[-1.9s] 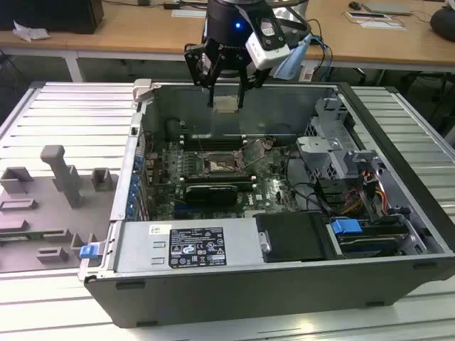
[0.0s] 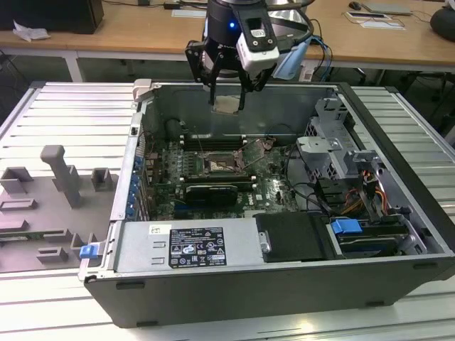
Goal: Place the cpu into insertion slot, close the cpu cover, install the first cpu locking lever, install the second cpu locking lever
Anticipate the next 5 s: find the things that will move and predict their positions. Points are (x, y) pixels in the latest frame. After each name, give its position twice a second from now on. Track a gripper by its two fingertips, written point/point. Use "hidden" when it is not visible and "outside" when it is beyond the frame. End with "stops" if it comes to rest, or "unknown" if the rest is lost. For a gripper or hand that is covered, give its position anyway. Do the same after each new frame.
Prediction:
gripper: (239, 109)/(215, 105) (240, 109)/(215, 104) (240, 110)/(216, 104) (240, 110)/(217, 104) (241, 111)/(218, 104) (241, 113)/(220, 104) (241, 114)/(222, 104) (241, 115)/(223, 104) (241, 116)/(224, 104) stops

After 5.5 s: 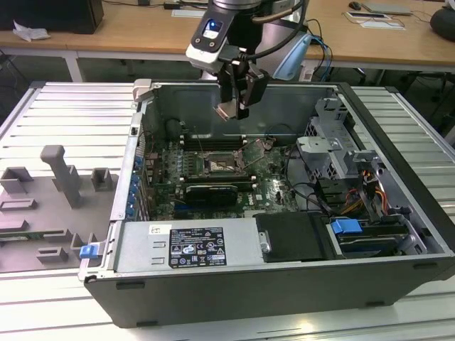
square silver CPU chip: (229, 109) (229, 111) (229, 114) (229, 118) (229, 122) (229, 126) (228, 128) (228, 129) (228, 131) stops
gripper: (241, 119)/(227, 106) (240, 122)/(228, 108) (239, 124)/(229, 110) (238, 127)/(230, 112) (237, 131)/(230, 116) (235, 136)/(230, 120) (235, 138)/(230, 123) (234, 140)/(230, 124) (234, 141)/(230, 126) stops

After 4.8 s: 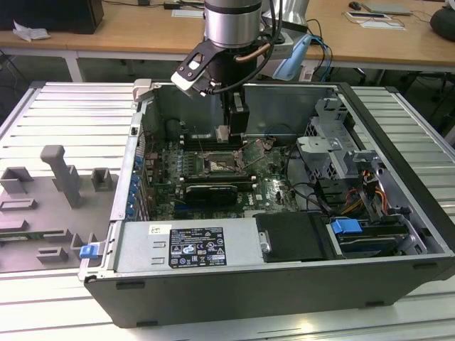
square silver CPU chip: (228, 134) (228, 135) (228, 136) (228, 137) (227, 139) (227, 142) (226, 146) (226, 149) (226, 152) stops
gripper: (234, 143)/(230, 128) (234, 145)/(230, 130) (234, 146)/(230, 131) (234, 147)/(230, 132) (234, 148)/(230, 133) (233, 152)/(229, 137) (232, 156)/(229, 141) (231, 159)/(228, 144) (230, 162)/(228, 147) stops

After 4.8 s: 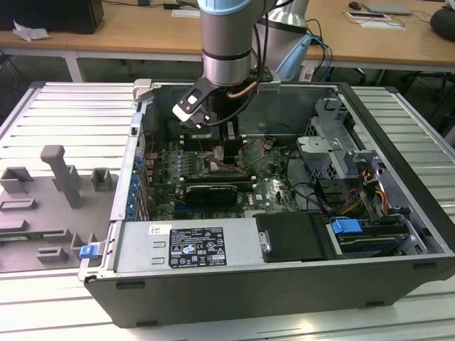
gripper: (229, 163)/(226, 148) (227, 163)/(225, 149) (226, 165)/(223, 151) (225, 168)/(223, 153) stops

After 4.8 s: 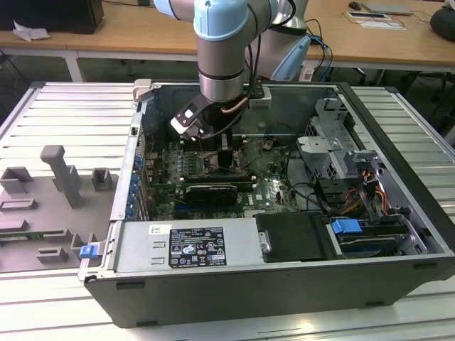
gripper: (224, 172)/(222, 155) (224, 171)/(223, 154) (225, 169)/(223, 152) (224, 166)/(223, 155) (224, 160)/(224, 160) (224, 159)/(224, 159) (224, 157)/(224, 157) stops

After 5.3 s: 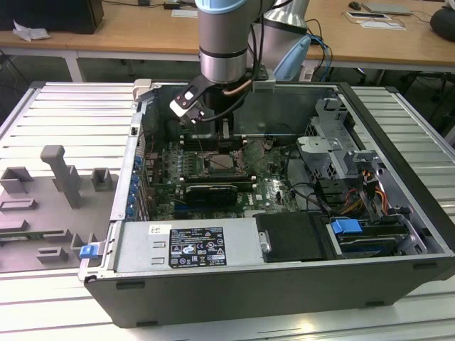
gripper: (224, 153)/(224, 153) (225, 149)/(225, 149) (225, 147)/(225, 147) (231, 145)/(231, 145) (234, 144)/(234, 144) (237, 144)/(237, 144) (240, 144)/(240, 144) (243, 145)/(243, 144) (246, 145)/(246, 145) (253, 145)/(253, 145) (257, 145)/(257, 145)

